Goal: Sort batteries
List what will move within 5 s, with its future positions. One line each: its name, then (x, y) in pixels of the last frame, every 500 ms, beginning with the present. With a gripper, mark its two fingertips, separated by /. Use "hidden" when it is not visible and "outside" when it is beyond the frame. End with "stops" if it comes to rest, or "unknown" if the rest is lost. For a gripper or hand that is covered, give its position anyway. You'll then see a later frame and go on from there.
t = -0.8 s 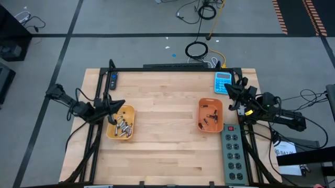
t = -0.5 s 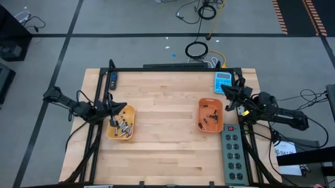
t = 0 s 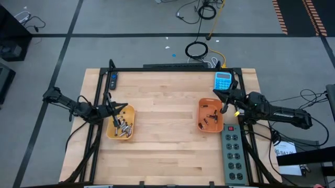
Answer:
robot's right gripper: (213, 90)/(213, 90) (212, 91)/(212, 91) (212, 90)/(212, 90) (213, 96)/(213, 96) (211, 98)/(211, 98) (212, 96)/(212, 96) stops

